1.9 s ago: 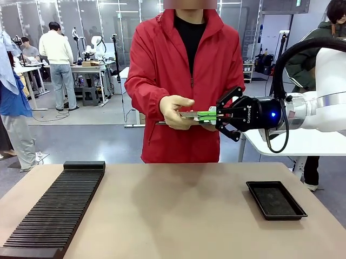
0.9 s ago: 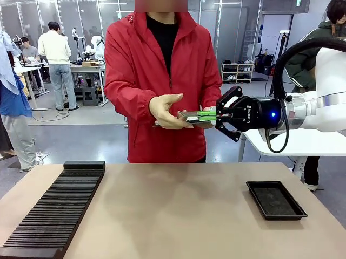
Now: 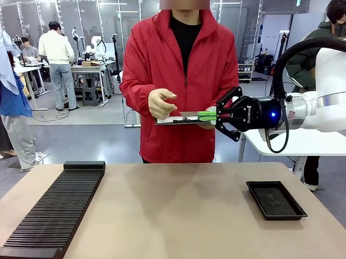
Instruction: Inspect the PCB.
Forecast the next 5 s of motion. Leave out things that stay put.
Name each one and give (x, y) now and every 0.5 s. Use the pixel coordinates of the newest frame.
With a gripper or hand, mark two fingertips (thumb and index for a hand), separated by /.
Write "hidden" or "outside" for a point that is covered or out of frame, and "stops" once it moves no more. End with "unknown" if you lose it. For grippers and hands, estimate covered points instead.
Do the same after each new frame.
green circuit board: (197, 114) (217, 126) (253, 147) (272, 160) (274, 163) (275, 176) (276, 187) (274, 189) (271, 189) (270, 192) (270, 194)
black clipboard with paper: (185, 120) (184, 118) (187, 116) (175, 113) (167, 115) (169, 117) (169, 116) (167, 112) (171, 110) (175, 108) (171, 108)
pen: hidden (176, 117) (178, 114) (164, 93) (162, 91) (158, 97) (152, 94) (152, 91) (167, 90) (156, 88) (143, 86)
hand on the left: (176, 97)/(177, 108) (183, 109)/(177, 114) (184, 110)/(179, 114) (171, 93)/(169, 98) (169, 93)/(169, 99) (163, 97)/(164, 105) (157, 93)/(158, 101) (156, 89)/(158, 97) (172, 91)/(172, 97) (162, 89)/(162, 97) (150, 86)/(151, 95)
hand on the right: (209, 111)/(196, 124) (207, 112)/(197, 121) (208, 110)/(193, 118) (199, 109)/(183, 116) (192, 111)/(177, 118) (193, 112)/(180, 120) (193, 111)/(181, 119) (187, 108)/(177, 114) (186, 106)/(179, 112) (190, 104)/(181, 111) (186, 105)/(178, 111)
robot's right gripper: (199, 116)/(199, 115) (223, 131)/(223, 130) (264, 156)/(263, 155) (281, 174)/(281, 173) (281, 174)/(281, 173) (283, 189)/(282, 188) (281, 198)/(281, 197) (278, 200)/(277, 199) (276, 199)/(275, 199) (273, 202)/(272, 202) (279, 205)/(270, 199)

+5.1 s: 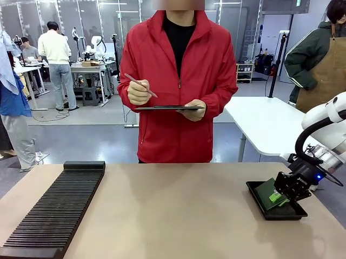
black clipboard with paper: (170, 108) (169, 108) (167, 108) (166, 107) (169, 106) (175, 106) (173, 107) (159, 108) (153, 110) (159, 113) (165, 115)
pen: (141, 85) (145, 85) (148, 86) (153, 87) (160, 91) (167, 95) (171, 98) hidden hidden hidden (168, 113)
hand on the left: (148, 85)/(149, 94) (151, 85)/(151, 93) (155, 85)/(154, 92) (160, 87)/(157, 92) (167, 92)/(163, 95) (173, 97)/(170, 99) (167, 101)/(167, 104) (142, 104)/(149, 110) (128, 106)/(140, 115) (133, 108)/(144, 117) (138, 111)/(147, 119)
hand on the right: (185, 105)/(177, 111) (185, 105)/(176, 111) (185, 105)/(176, 111) (185, 103)/(175, 110) (188, 101)/(177, 109) (195, 100)/(183, 109) (194, 102)/(182, 110) (179, 106)/(170, 112) (173, 109)/(165, 114) (179, 110)/(171, 117) (185, 111)/(178, 119)
robot's right gripper: (281, 205)/(269, 198) (285, 202)/(268, 193) (291, 198)/(269, 189) (292, 198)/(269, 189) (292, 198)/(269, 189) (291, 197)/(269, 188) (291, 177)/(275, 157) (288, 182)/(284, 154) (302, 185)/(309, 151) (313, 189)/(324, 155) (313, 190)/(323, 155)

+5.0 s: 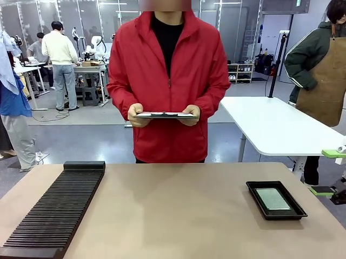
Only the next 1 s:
black clipboard with paper: (165, 115) (182, 115) (183, 114)
pen: (168, 113) (184, 113) hidden
hand on the left: (138, 111)/(147, 119) (155, 110)/(167, 119) (156, 110)/(167, 118)
hand on the right: (185, 111)/(178, 119) (202, 111)/(191, 118) (202, 110)/(190, 117)

